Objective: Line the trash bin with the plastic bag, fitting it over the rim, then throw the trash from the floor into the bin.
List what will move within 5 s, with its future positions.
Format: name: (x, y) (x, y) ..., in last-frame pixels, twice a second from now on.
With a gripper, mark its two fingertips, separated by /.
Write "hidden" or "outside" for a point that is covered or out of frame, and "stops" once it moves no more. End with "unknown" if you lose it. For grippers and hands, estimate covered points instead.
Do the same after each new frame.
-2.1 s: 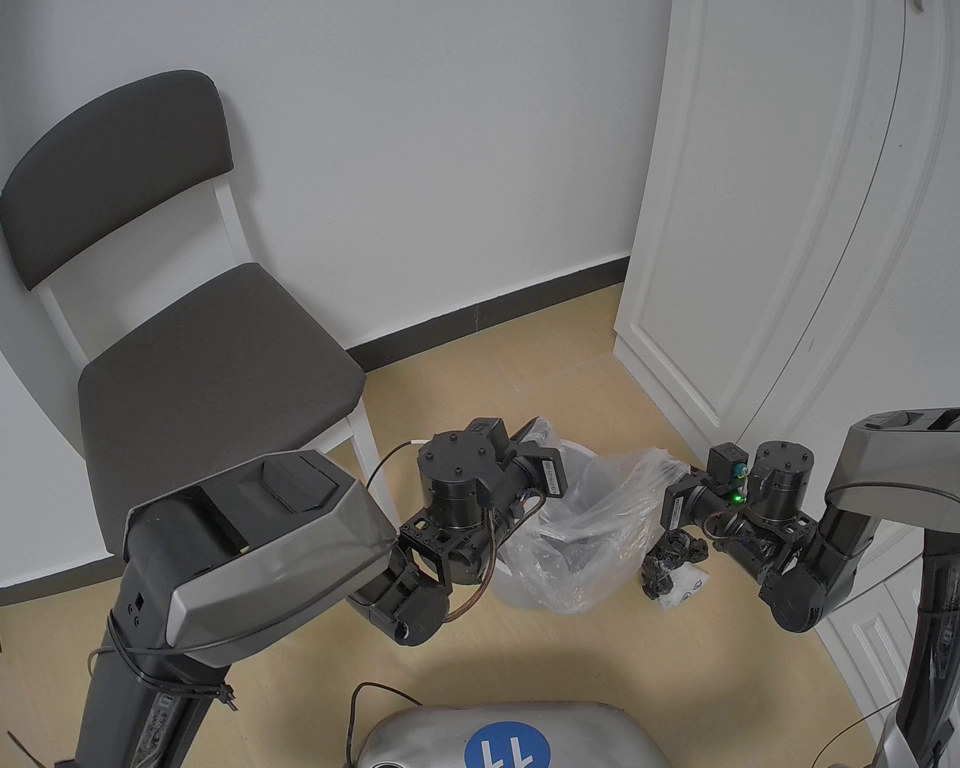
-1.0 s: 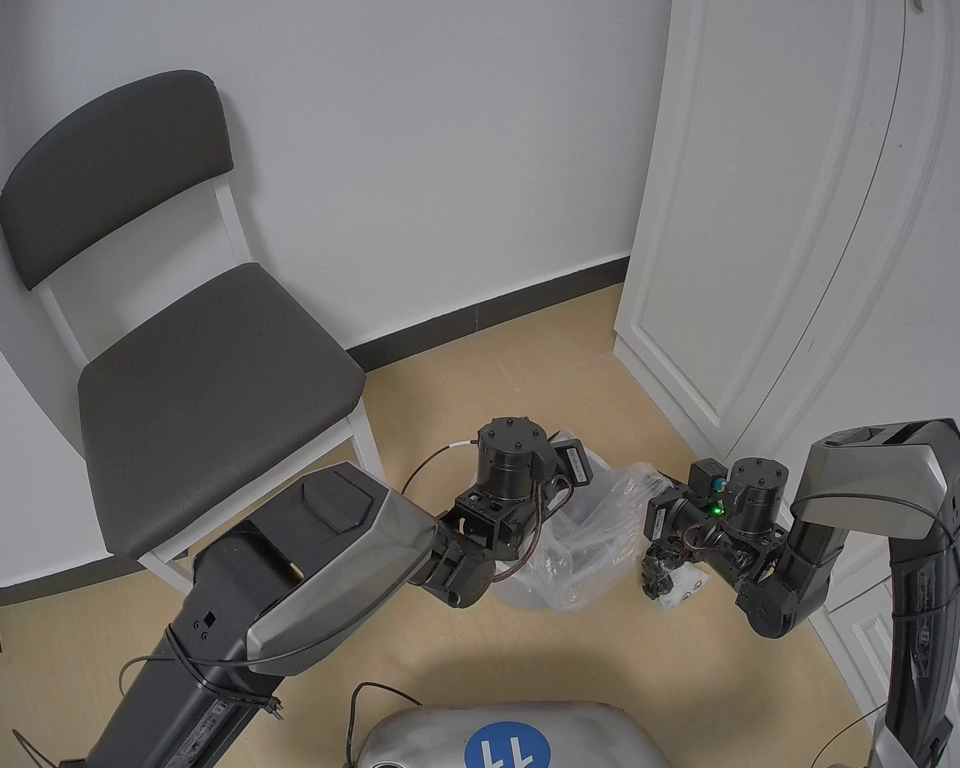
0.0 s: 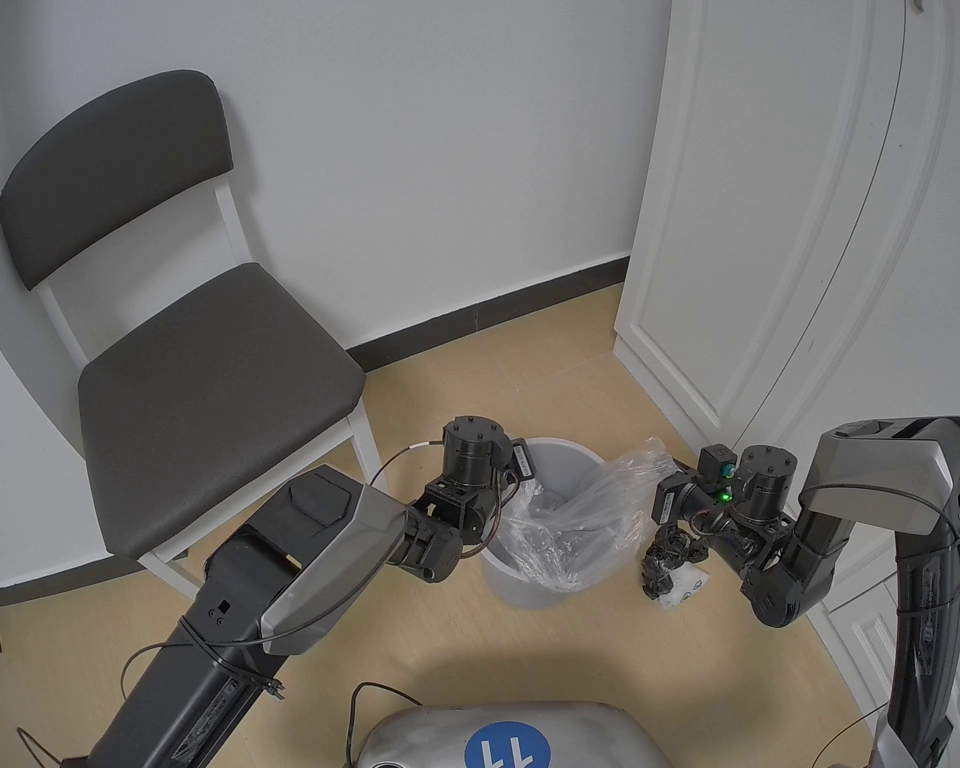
clear plastic bag: (583, 520) (574, 525) (573, 530) (570, 537) (568, 542) (566, 548) (560, 542) (555, 536) (545, 519) (541, 515) (548, 531)
robot's left gripper: (502, 440)/(505, 439) (481, 463)/(484, 463) (457, 492)/(461, 492) (439, 510)/(443, 511) (421, 510)/(425, 510) (414, 517)/(419, 518) (420, 533)/(424, 534) (417, 486)/(421, 487) (401, 458)/(405, 458) (388, 456)/(392, 455) (386, 463)/(390, 463)
robot's right gripper: (658, 459)/(661, 459) (661, 453)/(664, 452) (676, 458)/(679, 458) (690, 469)/(693, 468) (706, 493)/(710, 492) (722, 503)/(725, 502) (712, 526)/(715, 525) (683, 481)/(686, 480) (678, 476)/(681, 475) (705, 474)/(708, 473) (712, 473)/(716, 472)

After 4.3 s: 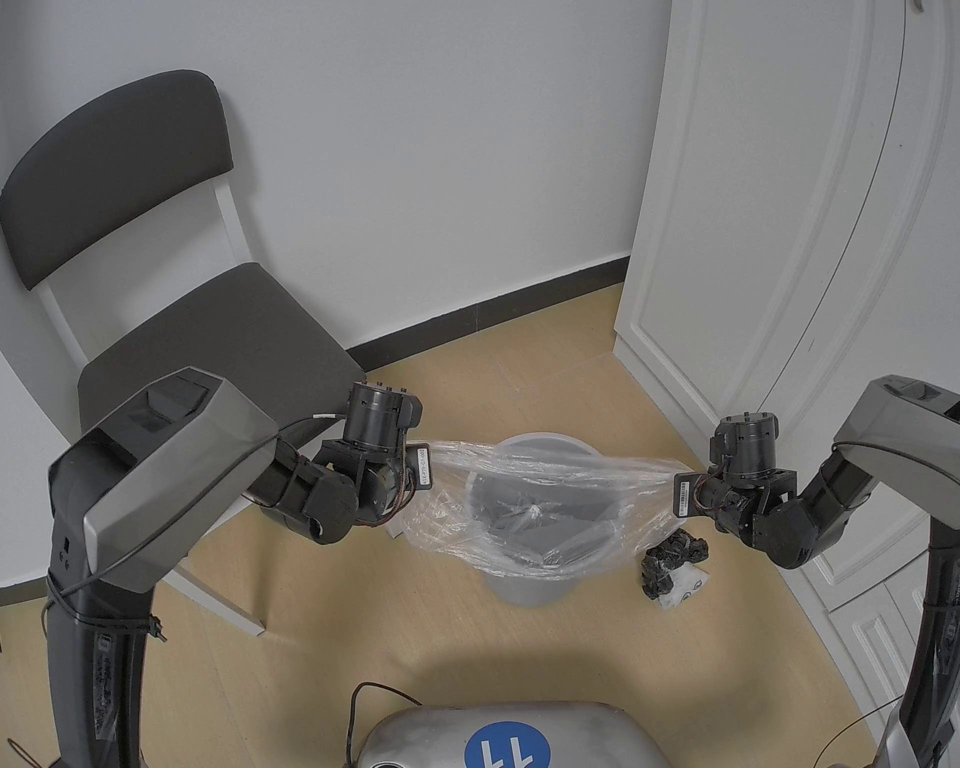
clear plastic bag: (538, 508) (545, 524) (552, 540) (558, 556) (546, 547) (536, 536) (544, 545) (560, 539) (565, 532) (562, 538) (559, 539)
robot's left gripper: (393, 456)/(397, 456) (385, 454)/(389, 454) (398, 495)/(402, 496) (402, 519)/(406, 520) (412, 510)/(415, 510) (395, 492)/(399, 493) (419, 518)/(423, 518) (433, 513)/(437, 513) (446, 493)/(450, 493) (440, 503)/(444, 503) (435, 533)/(439, 533)
robot's right gripper: (693, 477)/(696, 477) (710, 465)/(713, 464) (719, 495)/(722, 494) (720, 517)/(723, 516) (681, 496)/(684, 495) (668, 479)/(671, 478) (672, 487)/(675, 487) (687, 476)/(691, 476) (686, 461)/(689, 461) (680, 470)/(683, 470) (688, 498)/(691, 498)

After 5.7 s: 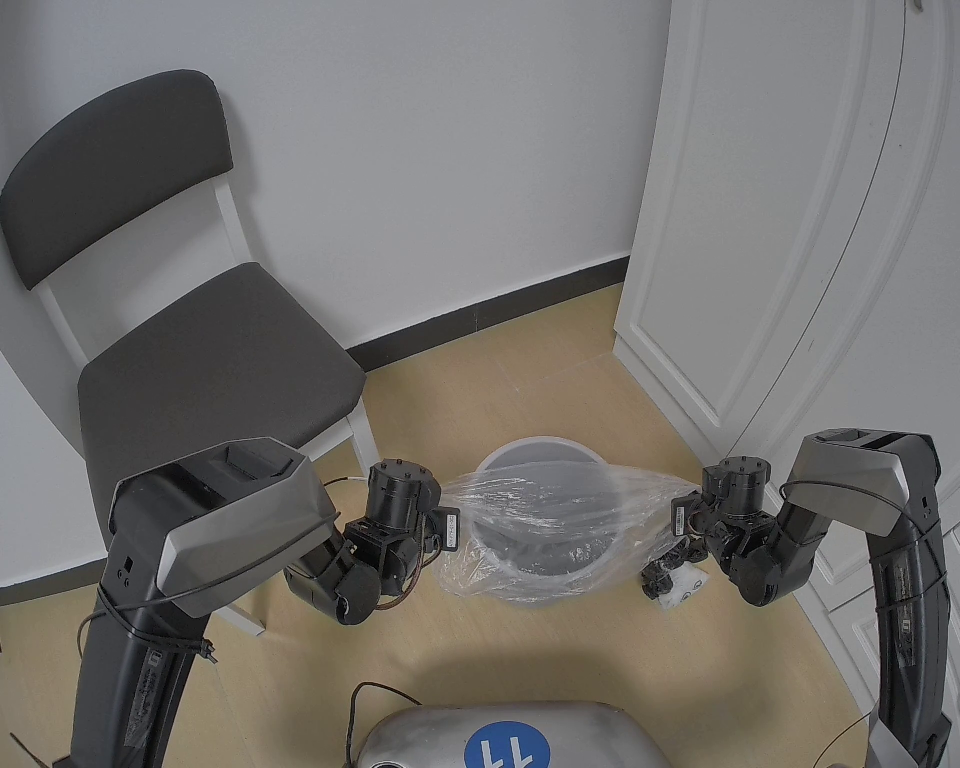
clear plastic bag: (557, 531) (554, 543) (567, 551) (571, 551) (568, 551) (567, 552) (563, 553) (562, 553) (559, 553) (557, 553) (557, 543)
robot's left gripper: (428, 503)/(432, 504) (431, 505)/(435, 506) (434, 502)/(437, 503) (432, 497)/(436, 498) (432, 495)/(435, 495) (417, 499)/(453, 503) (382, 510)/(452, 531) (377, 502)/(452, 533) (356, 462)/(439, 494) (347, 446)/(432, 477) (349, 444)/(433, 475)
robot's right gripper: (693, 489)/(696, 489) (662, 505)/(719, 491) (696, 536)/(736, 511) (721, 560)/(748, 535) (718, 543)/(746, 524) (684, 493)/(734, 480) (667, 487)/(723, 468) (636, 514)/(696, 476) (593, 563)/(641, 502) (572, 556)/(612, 492) (588, 494)/(590, 491)

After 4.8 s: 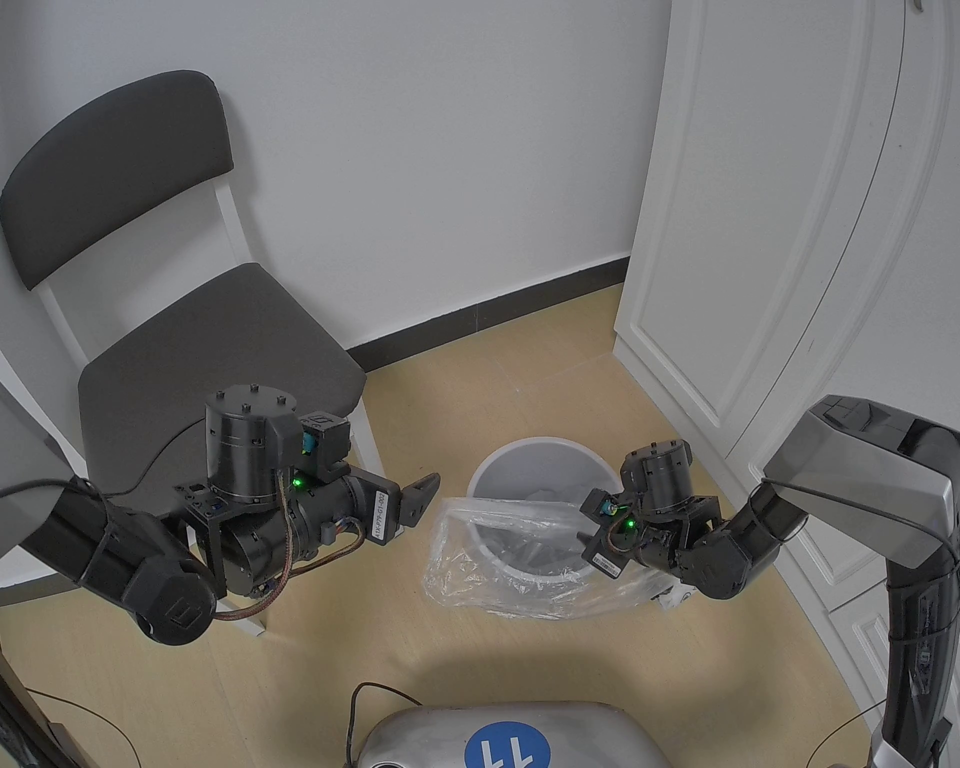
clear plastic bag: (557, 553) (558, 528) (554, 500) (551, 494) stops
robot's left gripper: (347, 446)/(432, 477) (352, 438)/(435, 469) (356, 448)/(438, 480) (364, 445)/(445, 477) (364, 446)/(446, 477) (370, 454)/(452, 486) (375, 459)/(456, 492) (406, 478)/(486, 509) (408, 483)/(481, 502) (389, 469)/(459, 481) (381, 456)/(450, 462)
robot's right gripper: (582, 534)/(603, 502) (584, 442)/(587, 439) (568, 385)/(571, 383) (551, 385)/(554, 383) (519, 380)/(550, 365) (510, 378)/(572, 347) (532, 469)/(587, 426) (602, 475)/(668, 450) (628, 466)/(691, 451) (630, 440)/(691, 436) (629, 424)/(687, 427)

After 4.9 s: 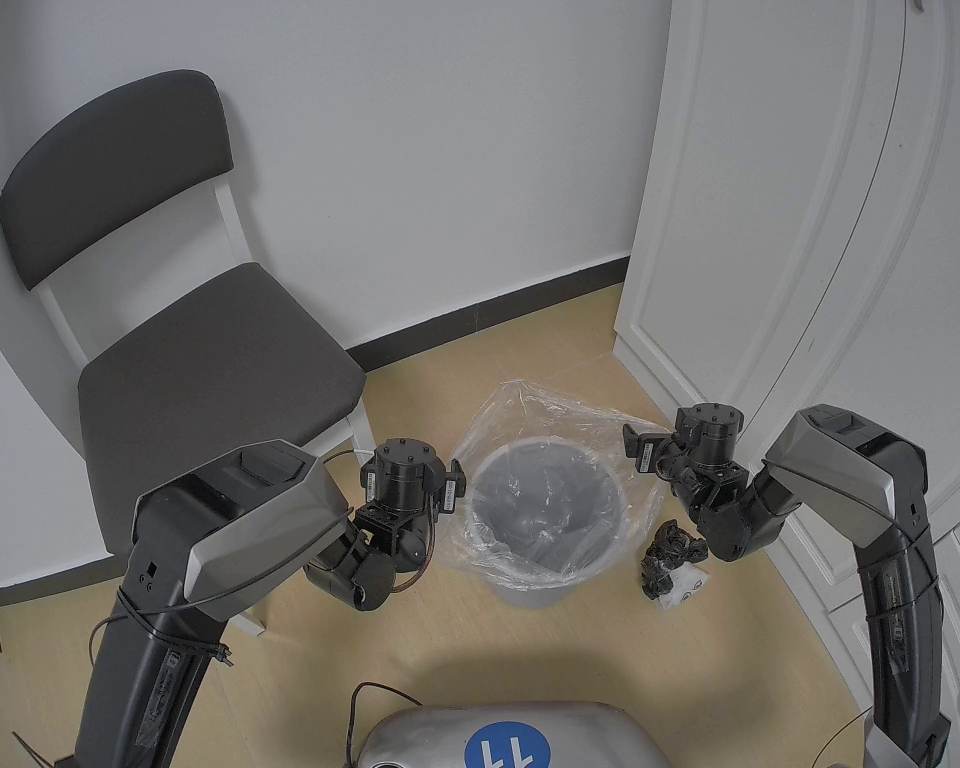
clear plastic bag: (550, 491) (550, 488) (550, 491) (550, 503) (551, 502) (553, 502) (559, 504) (561, 504) (561, 504) (558, 503) (556, 510)
robot's left gripper: (382, 456)/(450, 463) (375, 449)/(442, 451) (371, 450)/(435, 449) (364, 463)/(427, 463) (381, 475)/(447, 479) (392, 491)/(459, 498) (402, 512)/(469, 521) (388, 506)/(458, 519) (425, 485)/(497, 496) (416, 458)/(483, 463) (409, 448)/(472, 451)

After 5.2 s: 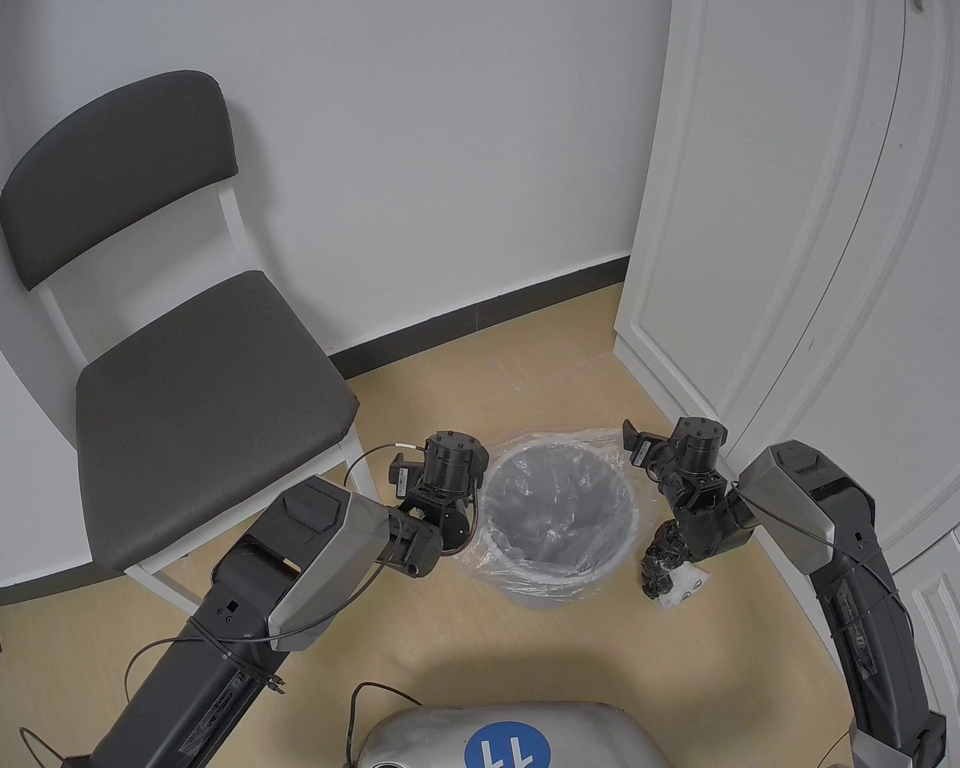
robot's left gripper: (402, 457)/(464, 461) (397, 474)/(457, 479) (404, 481)/(464, 487) (401, 481)/(462, 488) (393, 488)/(458, 494) (384, 508)/(456, 514) (386, 519)/(459, 528) (390, 527)/(461, 536) (404, 540)/(474, 551) (411, 515)/(476, 526) (406, 503)/(466, 520)
robot's right gripper: (629, 422)/(678, 435) (630, 436)/(679, 448) (634, 453)/(683, 463) (637, 461)/(686, 471) (649, 455)/(702, 461) (650, 470)/(703, 473) (649, 497)/(699, 502) (644, 496)/(692, 503) (637, 503)/(686, 510) stops

